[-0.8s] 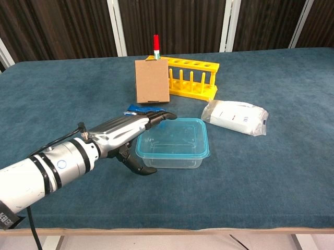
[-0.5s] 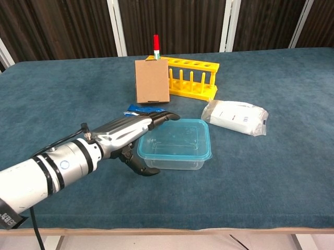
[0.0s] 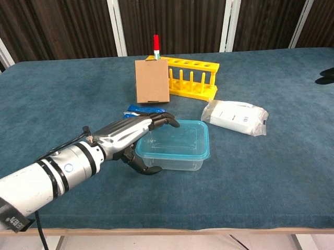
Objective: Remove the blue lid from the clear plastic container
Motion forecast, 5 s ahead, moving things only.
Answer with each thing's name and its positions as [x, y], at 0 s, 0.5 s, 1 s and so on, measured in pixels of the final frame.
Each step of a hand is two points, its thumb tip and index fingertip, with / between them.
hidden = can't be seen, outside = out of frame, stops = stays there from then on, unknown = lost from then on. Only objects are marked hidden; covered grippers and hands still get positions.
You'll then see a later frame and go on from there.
left robot hand: [161, 169]/[178, 126] [163, 171]/[180, 128] [163, 172]/[180, 129] [163, 173]/[179, 130] [162, 173]/[179, 130] [161, 173]/[179, 130] [161, 173]/[178, 130] [160, 173]/[177, 130] [158, 174]/[176, 130] [155, 176]/[174, 131] [155, 176]/[174, 132]
right robot hand: [333, 151]/[333, 116] [279, 151]/[259, 118] [222, 165]/[205, 138] [207, 165]/[199, 146] [203, 166]/[198, 150] [198, 166]/[194, 150] [196, 164]/[193, 147] [197, 160]/[195, 142] [197, 153]/[195, 134] [190, 138]/[185, 118] [197, 151]/[190, 131]

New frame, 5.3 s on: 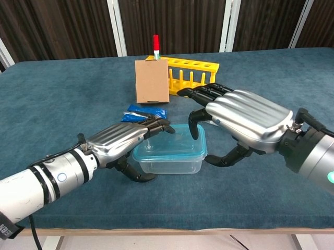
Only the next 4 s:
translucent blue lid: [170, 142] [170, 142] [168, 141] [167, 140] [167, 141] [167, 141] [172, 133] [199, 104] [252, 116]
left robot hand: [155, 176]/[174, 132] [155, 176]/[174, 132] [153, 176]/[173, 132] [151, 176]/[171, 132] [151, 177]/[172, 132] [150, 179]/[171, 132] [148, 176]/[169, 121] [132, 147]/[147, 92] [99, 138]/[116, 85]
right robot hand: [205, 158]/[196, 139] [198, 158]/[189, 139] [194, 153]/[190, 135] [190, 148]/[189, 131] [185, 151]/[186, 139] [182, 151]/[189, 143] [187, 141]/[196, 134] [212, 123]/[228, 118] [265, 133]/[281, 129]

